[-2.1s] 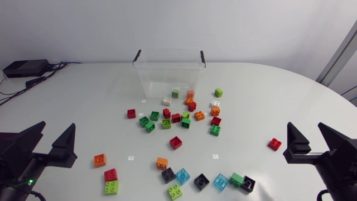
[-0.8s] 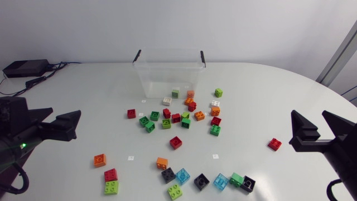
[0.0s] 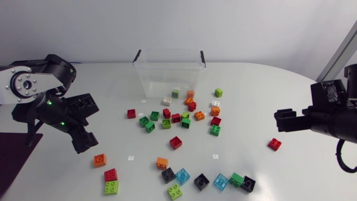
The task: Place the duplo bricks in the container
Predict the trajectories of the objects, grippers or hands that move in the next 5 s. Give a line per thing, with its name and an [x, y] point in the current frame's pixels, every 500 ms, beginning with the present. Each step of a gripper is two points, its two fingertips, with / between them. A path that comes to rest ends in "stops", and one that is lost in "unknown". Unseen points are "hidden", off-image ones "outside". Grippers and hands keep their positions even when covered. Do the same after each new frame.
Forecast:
orange duplo brick: [100, 160] [100, 160] [100, 160] [102, 155] [109, 129] [117, 104] [127, 80] [140, 62] [151, 54] [158, 56] [169, 88]
red duplo brick: [274, 144] [274, 144] [274, 144] [274, 144] [275, 144] [275, 144] [271, 139] [250, 116] [232, 100] [222, 92] [210, 75]
robot's left gripper: [88, 127]/[98, 148] [95, 148]/[96, 168] [99, 155]/[100, 170] [101, 160]/[101, 167] [110, 131]/[112, 138] [118, 106]/[120, 111] [126, 84]/[130, 88] [139, 65]/[144, 67] [149, 57]/[154, 59] [152, 46]/[160, 48] [132, 45]/[151, 52]
robot's right gripper: [271, 118]/[300, 115] [261, 130]/[286, 121] [265, 131]/[290, 122] [270, 134]/[294, 132] [270, 146]/[284, 137] [269, 150]/[278, 142] [271, 146]/[275, 142] [246, 120]/[250, 116] [228, 103]/[234, 99] [218, 97]/[224, 93] [205, 78]/[211, 74]

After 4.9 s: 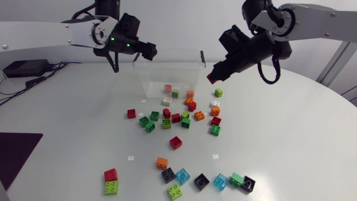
orange duplo brick: [168, 88] [175, 87] stops
red duplo brick: [213, 78] [195, 63] [187, 51] [186, 47] [183, 85] [191, 82] stops
red duplo brick: [131, 114] [131, 114] [131, 114] [131, 114] [131, 114] [131, 114] [131, 114] [131, 114] [132, 115] [131, 116] [126, 106]
robot's left gripper: [141, 48]/[158, 54] [115, 53]/[134, 62] [115, 81]/[130, 92] [112, 88]/[128, 101] [109, 90]/[124, 103] [118, 105]/[127, 120] [125, 113]/[132, 128] [130, 108]/[134, 124] [132, 113]/[134, 120] [130, 117]/[131, 122] [125, 104]/[126, 110]
robot's right gripper: [209, 82]/[215, 78] [192, 66]/[198, 63] [184, 53]/[191, 51] [180, 46]/[186, 44] [183, 56]/[202, 53] [200, 67]/[221, 64] [208, 77]/[228, 75] [211, 84]/[229, 81] [213, 93]/[230, 90] [211, 93]/[226, 90] [213, 97]/[223, 95]

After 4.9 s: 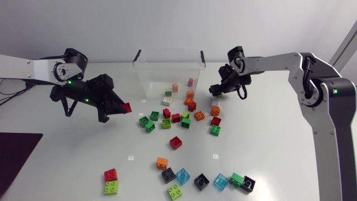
red duplo brick: [126, 108] [128, 96] [135, 72] [143, 61] [150, 52] [158, 78] [163, 84] stops
lime green duplo brick: [219, 93] [219, 93] [224, 83] [217, 73] [209, 71] [197, 58] [189, 54] [185, 62] [168, 82] [157, 90] [157, 90]
orange duplo brick: [190, 94] [190, 94] [190, 94] [190, 94] [190, 94] [190, 94] [190, 94] [190, 94] [185, 90] [181, 88] [181, 88]
robot's left gripper: [126, 108]/[127, 114] [126, 93]/[128, 100] [134, 73]/[138, 78] [141, 63]/[145, 66] [148, 52]/[153, 55] [141, 50]/[156, 58] [125, 58]/[142, 70] [124, 76]/[139, 89] [127, 96]/[140, 112] [134, 112]/[142, 129] [137, 113]/[144, 128]
robot's right gripper: [213, 97]/[224, 94] [215, 96]/[220, 95] [222, 88]/[226, 87] [211, 75]/[216, 74] [206, 75]/[210, 73] [192, 59]/[197, 57] [183, 58]/[188, 57] [180, 58]/[185, 57] [176, 57]/[194, 54] [189, 51]/[211, 47] [202, 78]/[223, 73]

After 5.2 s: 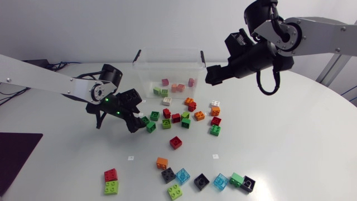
green duplo brick: [144, 121] [144, 121] [146, 121] [141, 120] [138, 114] [140, 97] [146, 71] [153, 58] [155, 60] [159, 82] [159, 82]
green duplo brick: [215, 130] [215, 130] [215, 130] [215, 130] [214, 130] [212, 131] [209, 116] [202, 97] [194, 78] [186, 62] [185, 54]
robot's left gripper: [140, 114]/[146, 129] [143, 115]/[148, 126] [147, 121]/[149, 126] [141, 123]/[144, 128] [138, 114]/[141, 120] [140, 100]/[143, 106] [147, 71]/[152, 76] [152, 58]/[157, 62] [151, 52]/[160, 58] [137, 48]/[154, 59] [135, 94]/[149, 108]
robot's right gripper: [204, 84]/[225, 79] [209, 102]/[229, 96] [213, 119]/[229, 109] [213, 136]/[225, 124] [211, 142]/[220, 132] [211, 138]/[215, 133] [211, 128]/[215, 123] [202, 104]/[207, 99] [193, 84]/[198, 80] [185, 70]/[191, 68] [184, 61]/[190, 59]

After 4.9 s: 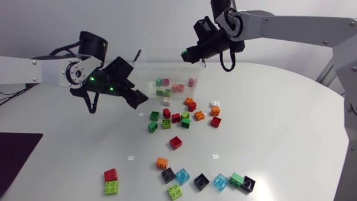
green duplo brick: [186, 55] [184, 54] [184, 90] stops
green duplo brick: [152, 127] [152, 127] [152, 127] hidden hidden hidden [146, 111] [148, 83] [152, 67] [156, 52] [154, 75]
red duplo brick: [216, 122] [216, 122] [216, 122] [216, 122] [216, 122] [216, 122] [215, 122] [214, 121] [208, 99] [201, 77] [192, 65]
robot's left gripper: [135, 88]/[149, 101] [140, 107]/[153, 123] [142, 117]/[155, 131] [149, 120]/[161, 132] [151, 128]/[156, 133] [150, 126]/[153, 130] [145, 113]/[149, 117] [148, 85]/[152, 88] [153, 66]/[157, 69] [155, 54]/[159, 56] [142, 53]/[156, 61]
robot's right gripper: [185, 62]/[191, 60] [181, 60]/[191, 57] [179, 59]/[198, 55] [199, 71]/[219, 66] [209, 103]/[227, 96] [211, 123]/[224, 113] [208, 132]/[217, 123] [211, 126]/[215, 122] [205, 106]/[210, 102] [198, 83]/[204, 79] [188, 69]/[193, 66]

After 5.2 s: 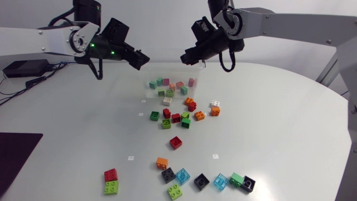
red duplo brick: [188, 60] [184, 57] [184, 72] [187, 93] stops
green duplo brick: [155, 116] [155, 116] [155, 116] [155, 116] [154, 116] [154, 118] [151, 114] [146, 98] [147, 79] [154, 58] [158, 56]
orange duplo brick: [215, 111] [215, 111] [215, 111] [215, 111] [215, 111] [215, 111] [215, 111] [215, 111] [215, 111] [215, 99] [206, 85]
robot's left gripper: [135, 52]/[151, 62] [131, 68]/[145, 83] [135, 82]/[145, 99] [146, 100]/[152, 119] [152, 108]/[153, 126] [158, 112]/[157, 127] [155, 121]/[155, 127] [148, 98]/[147, 105] [149, 79]/[151, 86] [155, 58]/[158, 63] [156, 57]/[162, 63]
robot's right gripper: [184, 64]/[190, 62] [181, 59]/[187, 57] [176, 64]/[189, 59] [182, 57]/[201, 51] [202, 87]/[220, 79] [211, 103]/[230, 98] [210, 113]/[228, 109] [211, 113]/[222, 110] [212, 114]/[218, 113] [214, 102]/[221, 101] [199, 85]/[206, 83]

